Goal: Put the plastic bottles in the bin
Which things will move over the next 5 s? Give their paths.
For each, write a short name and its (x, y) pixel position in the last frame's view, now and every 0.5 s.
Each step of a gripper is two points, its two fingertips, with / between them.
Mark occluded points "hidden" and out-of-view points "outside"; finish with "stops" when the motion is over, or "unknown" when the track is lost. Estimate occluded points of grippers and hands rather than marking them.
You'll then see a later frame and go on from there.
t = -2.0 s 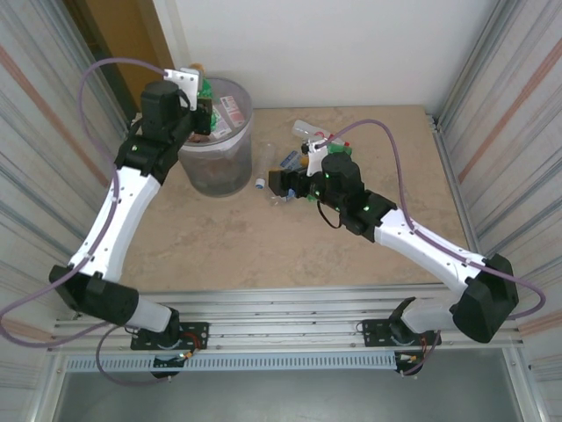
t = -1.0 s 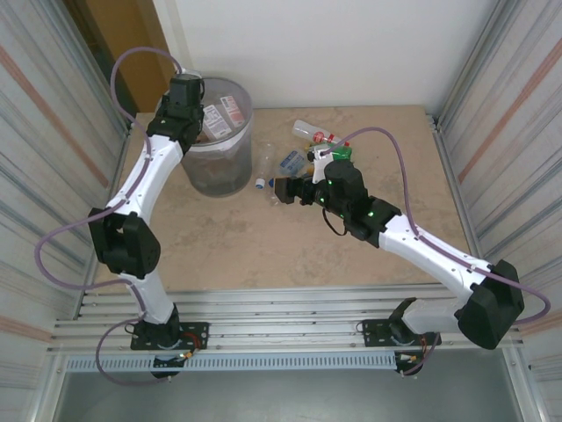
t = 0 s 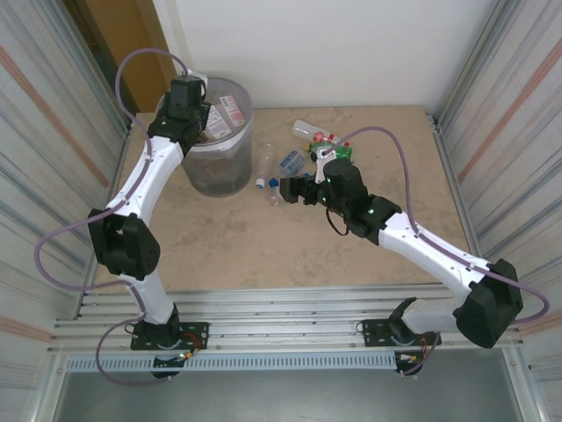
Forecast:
green bottle with orange cap: hidden (327, 185) (327, 185) (327, 185) (328, 186) (329, 189) (326, 187) (314, 170) (302, 161) (290, 157) (283, 152)
robot's left gripper: (175, 100)/(197, 106) (174, 108)/(210, 115) (173, 145)/(210, 147) (169, 160)/(205, 158) (175, 162)/(210, 161) (177, 163)/(211, 161) (183, 161)/(216, 160) (217, 157)/(243, 157) (266, 152)/(283, 158) (284, 158)/(296, 162) (286, 157)/(294, 160)
robot's right gripper: (285, 179)/(315, 174) (318, 174)/(348, 182) (314, 176)/(340, 189) (312, 180)/(335, 194) (317, 183)/(335, 194) (320, 193)/(334, 200) (322, 198)/(336, 203) (304, 178)/(319, 179) (281, 174)/(295, 169) (275, 173)/(289, 166) (274, 170)/(288, 162)

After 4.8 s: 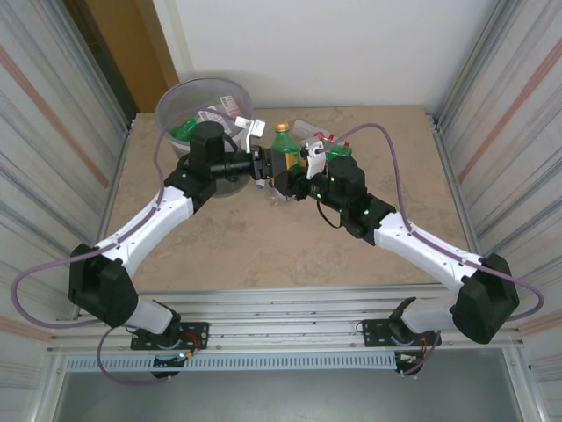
green bottle with orange cap: (284, 155) (283, 149) (234, 112) (213, 107) (194, 105) (196, 115) (198, 126) stops
robot's left gripper: (286, 157)/(294, 160) (282, 151)/(292, 155) (225, 107)/(244, 112) (180, 103)/(200, 101) (186, 107)/(204, 102) (190, 121)/(208, 114) (182, 116)/(198, 110) (188, 116)/(200, 112) (194, 121)/(214, 115) (185, 131)/(214, 124) (184, 147)/(211, 140)
robot's right gripper: (274, 170)/(288, 163) (269, 174)/(294, 161) (289, 172)/(319, 162) (294, 178)/(325, 170) (295, 181)/(325, 174) (294, 181)/(324, 174) (292, 183)/(322, 176) (295, 183)/(324, 178) (306, 173)/(336, 179) (289, 180)/(315, 190) (281, 183)/(306, 193)

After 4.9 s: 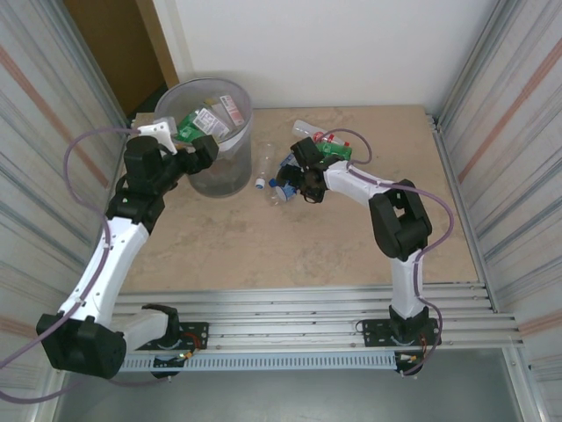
clear Pepsi bottle: (288, 190) (290, 191) (296, 195) (299, 203) (300, 192) (297, 168) (293, 157) (290, 153) (276, 142) (245, 118) (224, 105)
robot's left gripper: (184, 146)/(212, 139) (185, 149)/(212, 142) (185, 150)/(212, 143) (187, 153)/(214, 145) (192, 154)/(218, 146) (245, 151)/(269, 152) (284, 157)/(299, 161) (290, 156)/(296, 158) (278, 134)/(287, 138) (233, 89)/(246, 93) (218, 102)/(230, 106)
robot's right gripper: (282, 182)/(308, 193) (279, 188)/(302, 198) (285, 197)/(303, 203) (289, 209)/(305, 211) (292, 199)/(308, 200) (289, 179)/(305, 176) (283, 170)/(298, 165) (280, 169)/(296, 163) (275, 171)/(305, 160) (302, 173)/(334, 170) (310, 176)/(342, 175)

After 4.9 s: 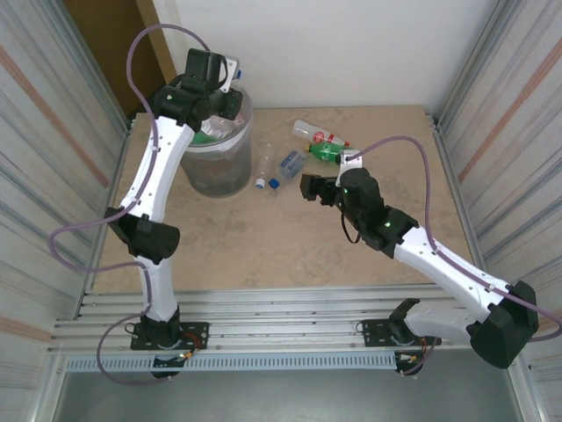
clear Pepsi bottle: (225, 103) (222, 115) (223, 120) (224, 123) stops
clear water bottle with blue cap: (289, 167) (289, 167) (289, 167) (289, 167) (289, 167) (289, 167) (289, 167) (289, 167) (288, 167) (292, 169) (301, 177)
robot's left gripper: (222, 96)/(234, 100) (215, 110)/(228, 114) (216, 113)/(236, 119) (219, 103)/(234, 107) (228, 107)/(235, 109) (226, 112)/(234, 114) (213, 107)/(238, 112) (196, 137)/(228, 141) (194, 151)/(225, 151) stops
robot's right gripper: (309, 174)/(341, 173) (310, 176)/(342, 175) (309, 177)/(341, 176) (309, 177)/(341, 177) (313, 178)/(345, 179) (309, 168)/(340, 173) (297, 166)/(325, 173) (287, 162)/(313, 172) (280, 155)/(305, 165) (282, 165)/(302, 172) (292, 180)/(305, 184)

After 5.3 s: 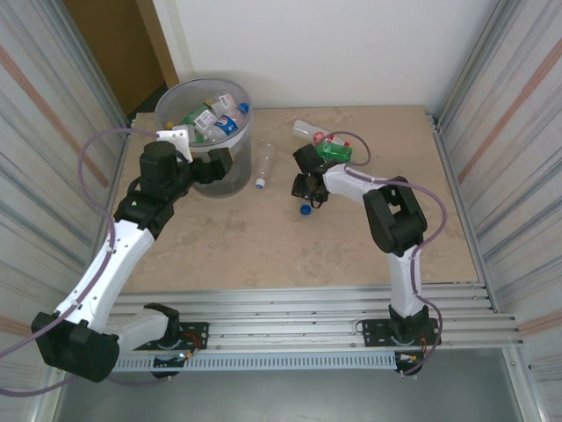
clear water bottle with blue cap: (306, 183) (308, 173) (295, 160) (282, 159) (278, 153) (241, 119) (199, 89) (194, 88) (195, 91) (188, 96) (182, 99)
robot's left gripper: (196, 154)/(226, 151) (205, 152)/(233, 151) (257, 151)/(277, 155) (274, 150)/(290, 154) (276, 144)/(286, 147) (250, 111)/(254, 112) (193, 79)/(200, 80) (188, 76)/(196, 79) (193, 81)/(200, 84) (190, 87)/(196, 90) (186, 85)/(194, 89)
robot's right gripper: (299, 191)/(313, 194) (298, 176)/(313, 178) (283, 164)/(297, 159) (270, 166)/(284, 158) (265, 161)/(279, 152) (268, 163)/(297, 147) (288, 166)/(319, 156) (293, 169)/(324, 160) (297, 170)/(327, 162) (298, 172)/(328, 165) (298, 174)/(328, 167)

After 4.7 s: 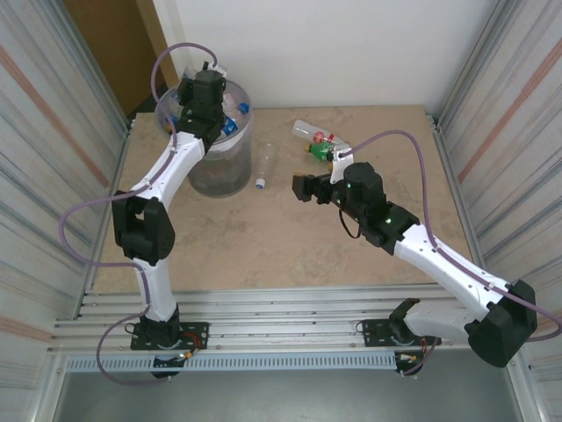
green soda bottle: (331, 153) (331, 153) (331, 153) (331, 153) (331, 153) (331, 153) (330, 154) (329, 155) (325, 160) (319, 162) (307, 174)
robot's left gripper: (186, 84)/(192, 88) (183, 83)/(198, 92) (186, 88)/(204, 99) (196, 84)/(224, 96) (199, 115)/(235, 124) (202, 156)/(233, 159) (194, 181)/(224, 182) (187, 192)/(215, 188) (186, 194)/(214, 188) (187, 192)/(215, 186) (183, 191)/(212, 183)
robot's right gripper: (298, 174)/(328, 167) (298, 174)/(328, 167) (297, 175)/(327, 168) (313, 165)/(344, 163) (327, 139)/(357, 143) (321, 138)/(347, 138) (326, 133)/(348, 134) (322, 143)/(343, 145) (318, 163)/(336, 163) (311, 168)/(327, 165) (302, 178)/(314, 174)

